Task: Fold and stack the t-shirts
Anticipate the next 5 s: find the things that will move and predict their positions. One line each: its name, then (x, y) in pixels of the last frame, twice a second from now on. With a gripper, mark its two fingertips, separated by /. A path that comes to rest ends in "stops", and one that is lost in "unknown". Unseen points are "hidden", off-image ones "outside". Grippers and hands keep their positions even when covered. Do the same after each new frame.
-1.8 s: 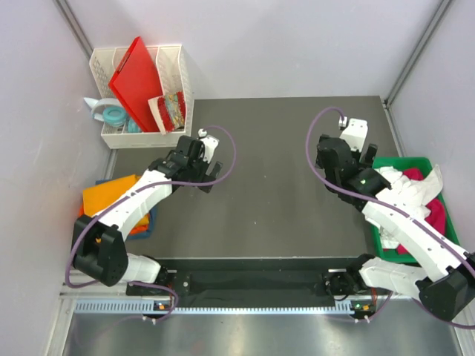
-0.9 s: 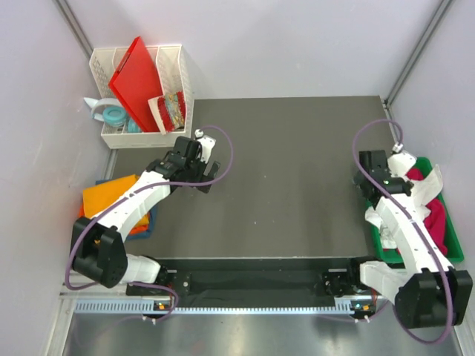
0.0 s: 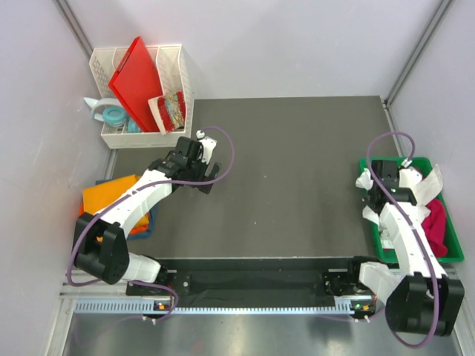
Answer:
white t-shirt: (399, 202) (340, 176) (291, 167) (274, 180) stops
robot's left gripper: (187, 175)/(209, 186) (182, 156)/(206, 166) (170, 130)/(198, 138) (168, 148)/(195, 154) (180, 165)/(204, 173) (184, 182)/(206, 189) (184, 174)/(207, 181) (186, 179)/(209, 185) (188, 184)/(208, 190) (195, 185)/(195, 185) (195, 182)/(195, 182)
robot's right gripper: (376, 204)/(376, 204) (324, 84)/(324, 84) (225, 145)/(225, 144) (213, 160)/(240, 153) (270, 160)/(299, 160) (299, 172)/(326, 178) (331, 193)/(351, 206) (329, 195)/(349, 209) (328, 193)/(349, 206) (329, 193)/(351, 205) (340, 161)/(362, 173)

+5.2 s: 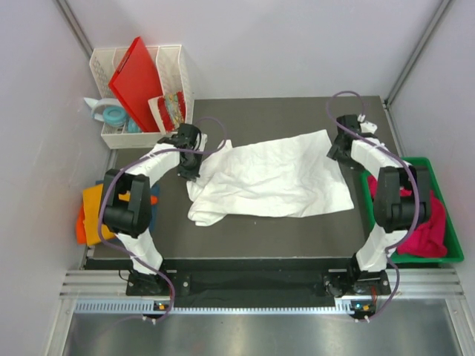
white t-shirt: (271, 181) (271, 181) (270, 181) (253, 140) (256, 152) (261, 128) (267, 158) (264, 167) (262, 163) stops
robot's left gripper: (194, 180)/(194, 180) (194, 180)/(194, 180) (192, 178)/(192, 178) (169, 111)/(169, 111) (175, 127)/(175, 127) (152, 91)/(152, 91) (143, 115)/(143, 115) (174, 128)/(174, 128) (170, 102)/(193, 106) (162, 139)/(186, 145) (166, 153)/(189, 158)
robot's right gripper: (337, 160)/(358, 170) (329, 166)/(348, 174) (335, 167)/(335, 168) (362, 124)/(362, 124) (360, 160)/(360, 160) (381, 118)/(381, 118) (390, 137)/(391, 137) (354, 150)/(354, 151) (343, 123)/(367, 133) (325, 159)/(349, 170) (336, 188)/(357, 202)

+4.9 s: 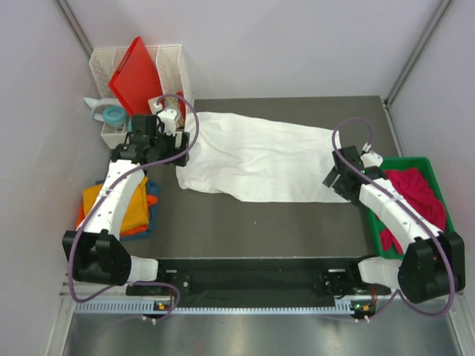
white t-shirt: (262, 159) (262, 159) (262, 159) (263, 160) (264, 161) (265, 161) (267, 162) (269, 158) (267, 147) (266, 141) (268, 142)
robot's left gripper: (165, 153)/(188, 158) (167, 153)/(190, 158) (168, 159)/(190, 163) (168, 163)/(190, 167) (168, 170)/(191, 176) (181, 191)/(200, 196) (193, 193)/(199, 195) (195, 186)/(195, 186) (196, 138)/(196, 138) (192, 140)/(214, 144) (205, 155)/(225, 159)
robot's right gripper: (333, 185)/(355, 200) (345, 195)/(364, 209) (344, 197)/(361, 209) (349, 198)/(351, 199) (355, 199)/(355, 199) (355, 199)/(355, 199) (356, 199)/(356, 199) (357, 198)/(357, 198) (363, 180)/(363, 180) (358, 169)/(358, 169) (356, 170)/(356, 170)

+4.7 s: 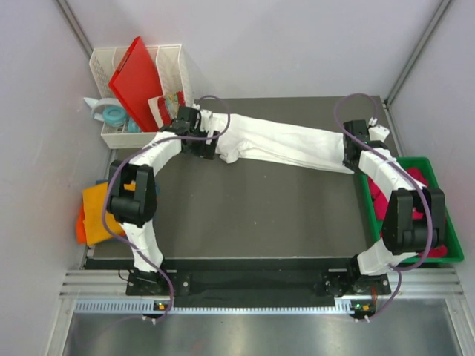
white t-shirt: (267, 142) (268, 142) (269, 142) (269, 142) (265, 139) (261, 139) (263, 159) (257, 183) (264, 202) (265, 189) (267, 168)
robot's left gripper: (194, 152)/(215, 157) (208, 158)/(228, 161) (218, 157)/(232, 159) (225, 159)/(225, 159) (208, 139)/(208, 139) (145, 107)/(145, 107) (111, 119)/(111, 119) (82, 125)/(82, 125) (152, 138)/(152, 138) (177, 121)/(177, 121) (191, 97)/(191, 97)
robot's right gripper: (358, 169)/(358, 169) (356, 170)/(356, 170) (356, 170)/(356, 171) (356, 171)/(356, 171) (360, 166)/(360, 166) (386, 115)/(386, 116) (434, 115)/(435, 115) (449, 117)/(449, 117) (376, 143)/(376, 144) (357, 130)/(357, 130) (357, 110)/(357, 110)

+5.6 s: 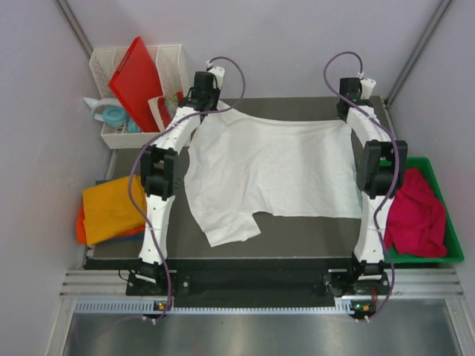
white t-shirt: (268, 171) (269, 173) (269, 177) (268, 182) stops
robot's left gripper: (210, 102)/(210, 102) (208, 111)/(208, 111) (202, 117)/(202, 117) (199, 143)/(199, 143) (199, 150)/(199, 150) (199, 156)/(199, 156) (201, 169)/(201, 169) (202, 170)/(202, 170) (198, 147)/(213, 151) (213, 158)/(222, 161) (214, 163)/(221, 165)
robot's right gripper: (352, 119)/(352, 119) (356, 123)/(356, 123) (357, 138)/(358, 138) (356, 149)/(356, 150) (355, 162)/(355, 162) (352, 170)/(352, 170) (353, 169)/(353, 169) (353, 168)/(354, 168) (336, 141)/(355, 150) (331, 144)/(332, 144) (328, 135)/(329, 135)

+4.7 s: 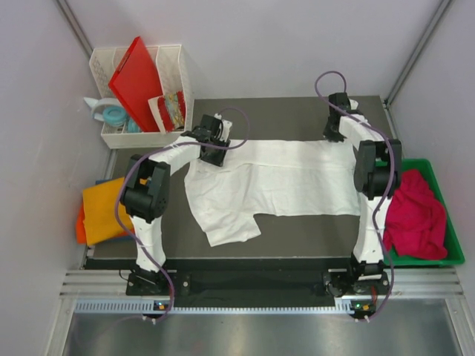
robot's left gripper: (214, 162)/(222, 165) (211, 162)/(220, 166) (202, 158)/(214, 162) (195, 171)/(207, 174) (205, 169)/(205, 169) (208, 146)/(208, 146) (209, 141)/(218, 143) (206, 147)/(216, 149) (208, 152)/(217, 153) (214, 152)/(216, 152) (212, 148)/(212, 148)
robot's right gripper: (330, 141)/(330, 141) (328, 136)/(332, 138) (299, 118)/(314, 122) (303, 158)/(317, 162) (311, 169)/(322, 172) (306, 171)/(315, 174) (305, 174)/(314, 176) (304, 176)/(313, 178) (302, 178)/(311, 180) (301, 178)/(309, 179) (297, 179)/(305, 180)

